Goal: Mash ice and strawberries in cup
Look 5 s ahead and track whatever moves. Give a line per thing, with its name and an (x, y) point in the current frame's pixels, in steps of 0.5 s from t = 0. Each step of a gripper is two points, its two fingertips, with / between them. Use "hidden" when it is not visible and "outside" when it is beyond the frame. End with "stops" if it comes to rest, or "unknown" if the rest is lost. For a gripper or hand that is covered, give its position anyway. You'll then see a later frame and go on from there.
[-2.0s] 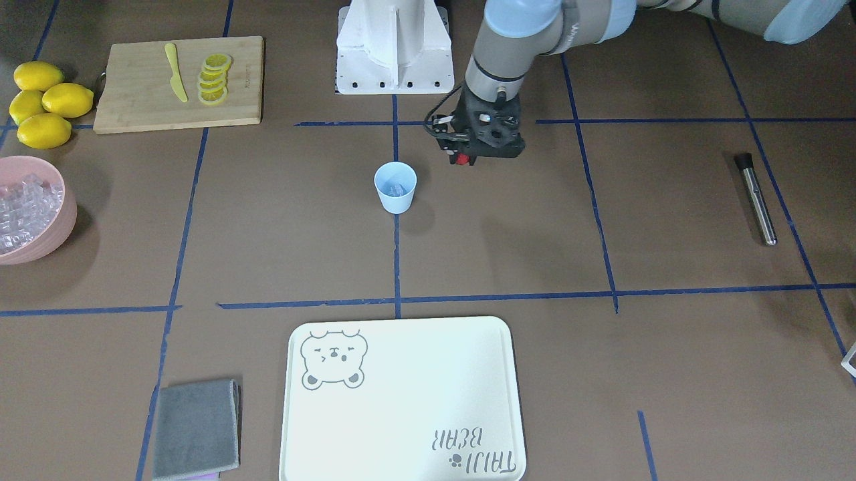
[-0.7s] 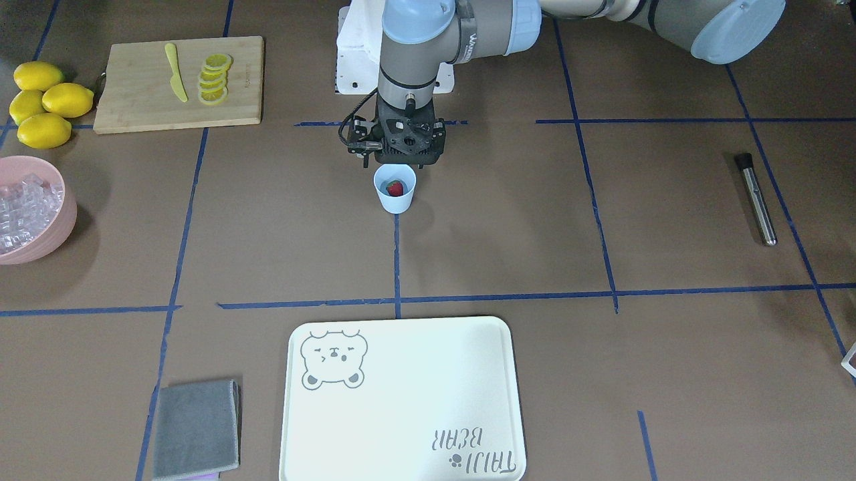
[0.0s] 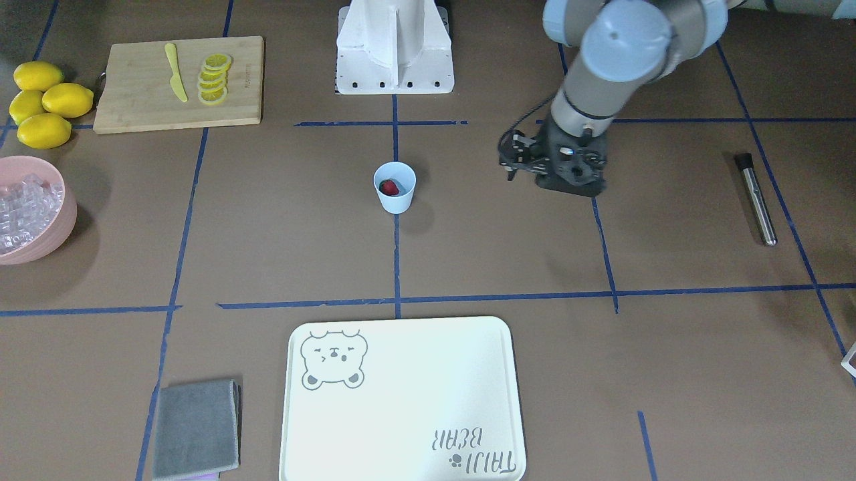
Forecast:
steel muddler with black tip: (756, 198) (756, 198) (756, 198) (756, 198) (756, 198) (756, 198) (754, 199) (751, 200) (735, 208) (661, 204) (558, 186)
robot's left gripper: (557, 189)/(506, 180) (745, 193)/(692, 179) (852, 165)/(799, 156) (854, 184)/(805, 180) (804, 211)/(762, 207) (789, 219)/(747, 215) (776, 225)/(742, 222) (762, 227)/(749, 225) (744, 234)/(730, 230) (683, 253)/(668, 242) (553, 208)/(543, 193)

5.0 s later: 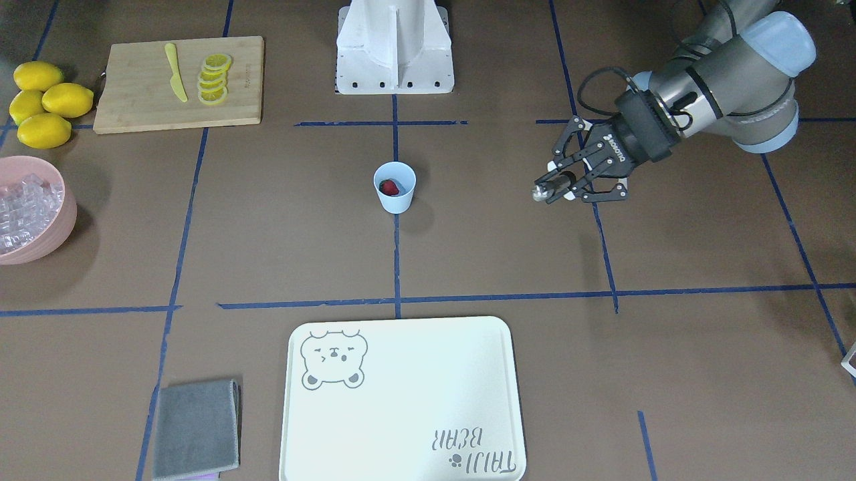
steel muddler with black tip: (548, 184) (468, 147) (411, 124) (402, 130) (393, 137) (387, 142) (387, 143) (387, 145) (385, 142) (381, 135) (398, 143)
robot's left gripper: (543, 204)/(534, 188) (445, 158)/(437, 141) (387, 101)/(382, 84) (375, 105)/(370, 92) (379, 127)/(374, 114) (374, 130)/(369, 118) (375, 134)/(370, 122) (375, 135)/(370, 123) (378, 133)/(372, 121) (367, 124)/(360, 111) (367, 132)/(359, 119)

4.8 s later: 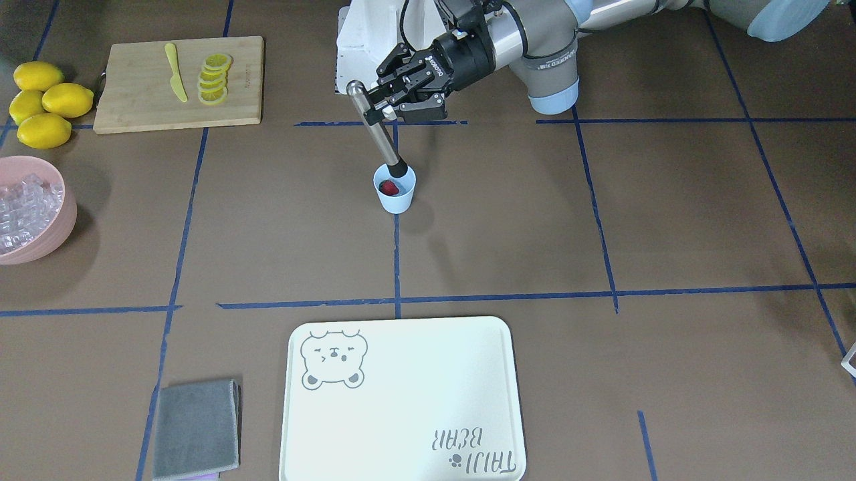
steel muddler with black tip: (379, 131) (420, 156) (482, 179) (591, 196) (695, 210) (738, 195) (775, 182) (772, 188) (768, 195) stops
robot's left gripper: (361, 123)/(354, 110) (384, 151)/(376, 139) (455, 199)/(446, 188) (569, 235)/(557, 226) (702, 240)/(685, 233) (786, 220)/(768, 219) (789, 210)/(772, 212) (785, 218)/(770, 219) (785, 219)/(770, 220) (789, 219)/(762, 220) (785, 212)/(739, 211)

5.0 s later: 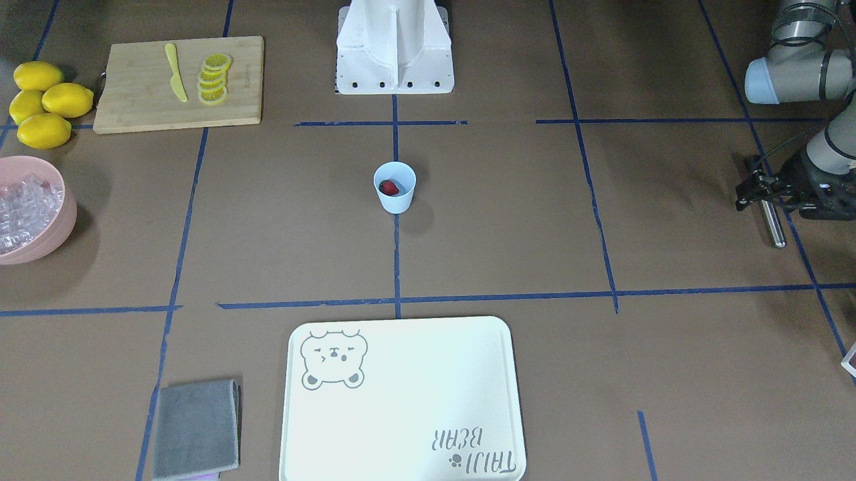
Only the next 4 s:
robot's left gripper: (784, 211)/(739, 210) outside/(807, 190) outside outside outside outside stops

